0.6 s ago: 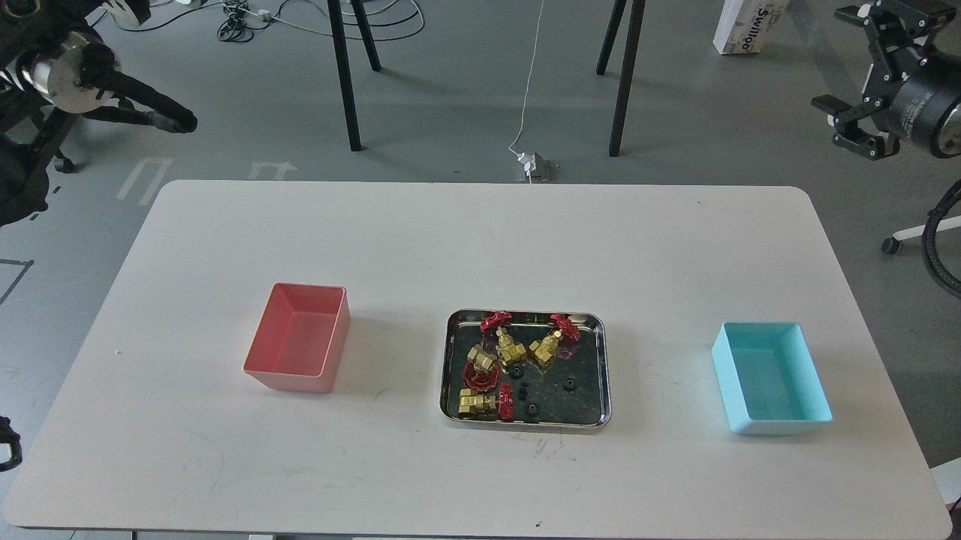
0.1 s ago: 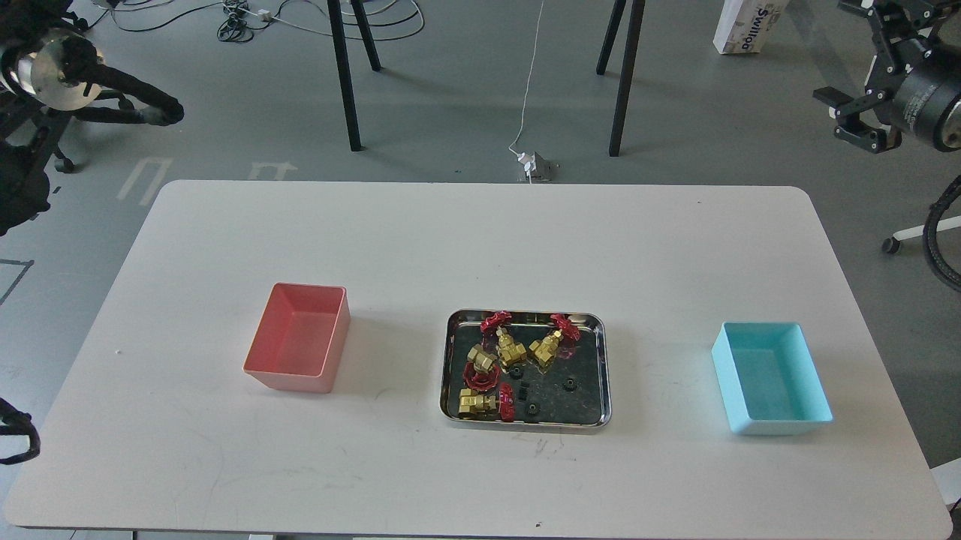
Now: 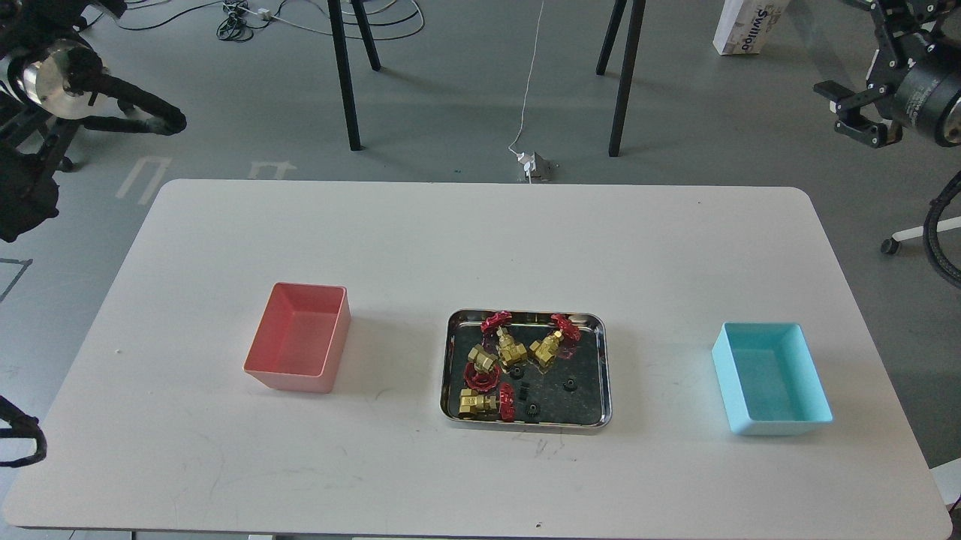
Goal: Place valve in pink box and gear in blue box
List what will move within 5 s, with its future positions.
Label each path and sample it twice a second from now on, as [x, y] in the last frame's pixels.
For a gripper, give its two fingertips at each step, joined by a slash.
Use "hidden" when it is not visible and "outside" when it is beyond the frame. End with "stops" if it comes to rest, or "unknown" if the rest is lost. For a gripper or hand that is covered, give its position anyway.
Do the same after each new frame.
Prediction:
brass valve with red handwheel: [482, 368] [482, 368] [482, 368] [482, 368] [482, 368] [479, 363] [450, 333] [348, 264] [290, 310] [284, 329] [287, 338]
robot's left gripper: outside [487, 53]/[440, 39] [485, 288]/[446, 244] [507, 357]/[468, 321] [512, 364]/[473, 333] [497, 362]/[483, 351] [479, 314]/[470, 309] [340, 249]/[330, 246] [298, 301]/[287, 298] [307, 308]/[259, 295] [255, 149]/[208, 163]
robot's right gripper: outside/[818, 80] outside/[847, 19] outside outside/[859, 5] outside/[858, 6] outside/[855, 8] outside/[857, 18] outside outside outside outside

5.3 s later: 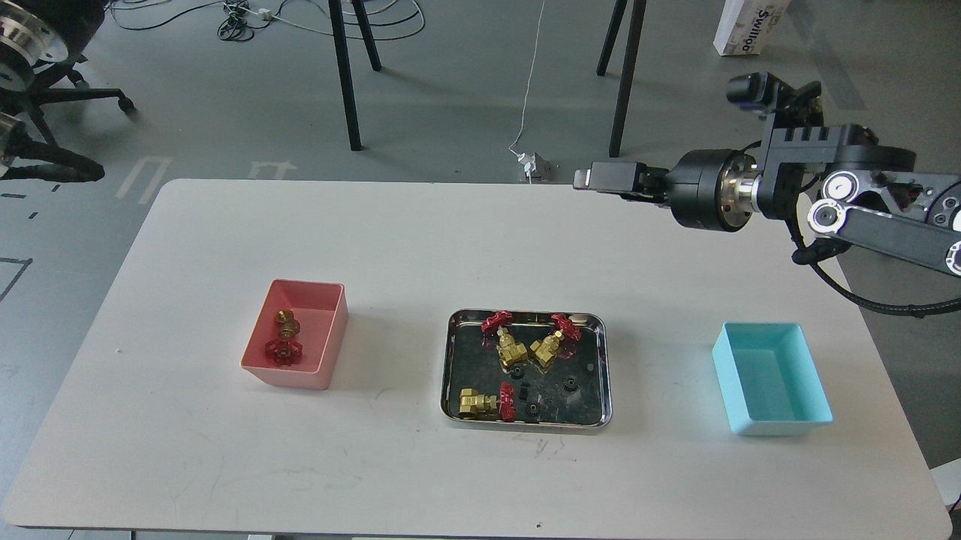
small black gear: [569, 384] [569, 384] hidden hidden hidden hidden hidden [649, 322] [759, 360] [774, 382] [773, 387]
robot's right gripper: [579, 153]/[626, 172] [576, 364]/[620, 332] [547, 395]/[582, 359] [534, 408]/[560, 373] [548, 401]/[573, 368] [561, 396]/[577, 376] [563, 385]/[567, 381] [586, 336]/[590, 333] [774, 368]/[783, 367] [745, 341]/[798, 341] outside

